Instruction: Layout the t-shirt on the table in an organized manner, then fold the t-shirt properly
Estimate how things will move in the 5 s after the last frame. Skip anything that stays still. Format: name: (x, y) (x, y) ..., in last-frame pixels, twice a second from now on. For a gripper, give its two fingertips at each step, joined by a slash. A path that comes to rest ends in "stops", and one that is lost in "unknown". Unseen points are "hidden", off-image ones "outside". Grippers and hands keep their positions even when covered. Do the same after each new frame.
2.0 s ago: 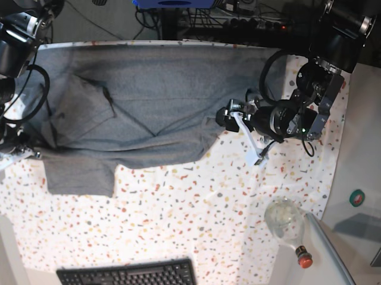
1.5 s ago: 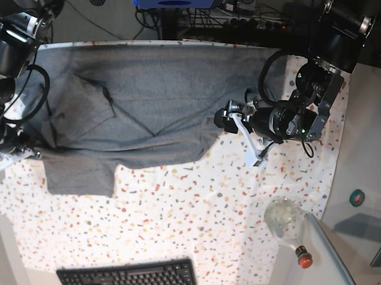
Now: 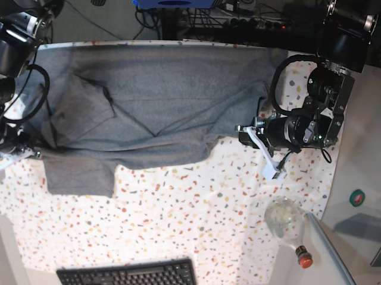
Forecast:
grey t-shirt: (138, 108) (141, 113) (141, 122) (136, 122) (131, 122) (125, 113) (122, 106) (122, 104) (122, 102) (123, 100) (127, 97)
robot's left gripper: (242, 138)/(241, 138) (254, 176)/(253, 176) (248, 200)/(247, 200) (264, 197)/(263, 197) (257, 179)/(256, 178) (273, 140)/(272, 140) (265, 116)/(264, 115) (266, 106)/(265, 106) (265, 94)/(264, 94) (264, 91)/(263, 91) (271, 84)/(270, 84)
robot's right gripper: (28, 157)/(27, 156) (22, 179)/(21, 178) (12, 204)/(12, 204) (25, 197)/(24, 197) (23, 195)/(22, 195) (15, 182)/(14, 182) (8, 161)/(8, 161) (6, 153)/(6, 153) (9, 138)/(8, 138) (9, 134)/(9, 134) (17, 126)/(16, 126)

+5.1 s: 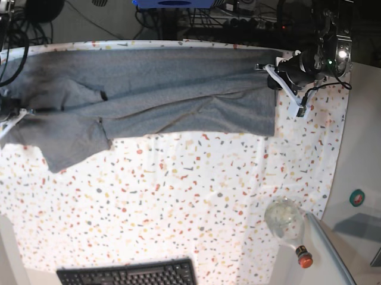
robot's left gripper: (271, 84)/(270, 84) (310, 103)/(275, 104) (270, 114)/(270, 114) (278, 109)/(277, 109) (279, 112)/(279, 112) (320, 99)/(320, 99) (338, 79)/(338, 79) (336, 77)/(336, 77) (337, 81)/(337, 81) (341, 85)/(341, 85) (341, 85)/(341, 85)
robot's right gripper: (18, 122)/(17, 122) (5, 147)/outside (17, 146)/(17, 146) (10, 136)/(10, 136) outside (13, 182)/(3, 175) (40, 179)/(20, 170) (42, 168)/(41, 168) (37, 154)/(36, 153) (49, 110)/(48, 109) (61, 107)/(48, 104)

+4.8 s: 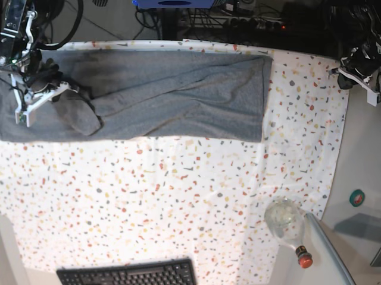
grey t-shirt: (131, 96) (131, 96) (131, 96) (128, 96) (127, 97) (132, 100) (146, 102) (153, 103) (154, 103) (154, 103) (173, 103)
robot's left gripper: (341, 86)/(341, 86) (334, 84)/(334, 84) (279, 107)/(279, 107) (270, 108)/(270, 108) (283, 106)/(282, 106) (225, 113)/(225, 113) (256, 118)/(256, 118) (265, 119)/(265, 119) (324, 103)/(298, 108) (296, 105)/(277, 106) (292, 106)/(291, 106)
robot's right gripper: (55, 101)/(54, 101) (57, 128)/(56, 128) (24, 130)/(24, 130) (5, 125)/(4, 124) (1, 132)/(1, 132) (1, 138)/(0, 138) (18, 130)/(18, 130) (20, 127)/(20, 126) (16, 135)/(16, 135) (20, 132)/(20, 132) (21, 127)/(20, 127)

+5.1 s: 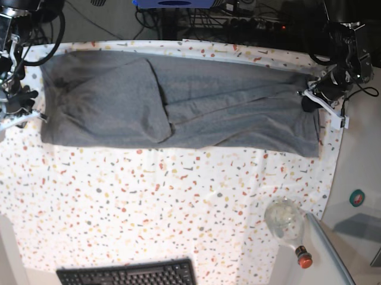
grey t-shirt: (178, 103) (157, 102) (149, 102) stops
robot's left gripper: (304, 108)/(303, 108) (214, 104)/(212, 103) (196, 105)/(194, 104) (185, 100)/(183, 99) (185, 100)/(183, 99) (185, 110)/(166, 94) (154, 104)/(136, 83) (305, 108)/(305, 108) (303, 102)/(303, 102) (266, 118)/(266, 118) (234, 119)/(234, 119)
robot's right gripper: (21, 127)/(20, 127) (20, 128)/(20, 128) (20, 128)/(20, 128) (20, 131)/(20, 131) (20, 131)/(20, 131) (20, 131)/(20, 131) (20, 133)/(20, 133) (34, 148)/(21, 133) (58, 111)/(41, 99) (84, 107)/(66, 100) (77, 105)/(76, 104)

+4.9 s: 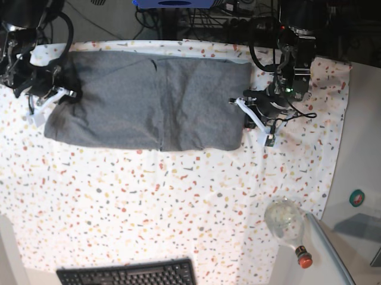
grey t-shirt: (151, 102) (143, 105) (157, 103) (162, 102) (163, 102) (164, 102) (164, 102) (164, 102) (172, 103) (193, 103) (192, 106)
robot's left gripper: (242, 120)/(242, 120) (213, 114)/(213, 114) (201, 119)/(201, 119) (202, 115)/(202, 115) (203, 115)/(203, 115) (259, 107)/(259, 107) (337, 83)/(337, 83) (350, 79)/(350, 79) (350, 78)/(350, 79) (344, 79)/(343, 79) (333, 84)/(333, 84)
robot's right gripper: (77, 102)/(76, 102) (74, 121)/(73, 120) (130, 120)/(129, 120) (161, 113)/(160, 113) (162, 118)/(157, 118) (164, 113)/(149, 112) (191, 101)/(176, 105) (109, 129)/(109, 129) (135, 120)/(135, 120) (185, 121)/(185, 121) (217, 140)/(217, 140)

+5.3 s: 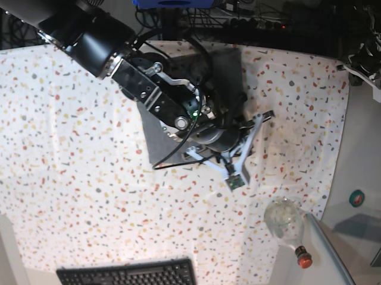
robot's left gripper: (353, 82)/(353, 82) (376, 74)/(376, 74) (376, 72)/(376, 72) (376, 75)/(376, 75) (376, 76)/(376, 76) (375, 76)/(375, 76) (375, 76)/(375, 76) (376, 77)/(376, 77) (376, 81)/(376, 81) (359, 88)/(359, 88) (355, 85)/(355, 85)
robot's right gripper: (247, 156)/(246, 156) (225, 115)/(225, 115) (214, 91)/(214, 91) (220, 70)/(200, 79) (214, 69)/(190, 78) (214, 79)/(212, 80) (228, 74)/(226, 75) (234, 63)/(232, 64) (233, 64)/(230, 66) (250, 62)/(240, 68) (212, 92)/(212, 92)

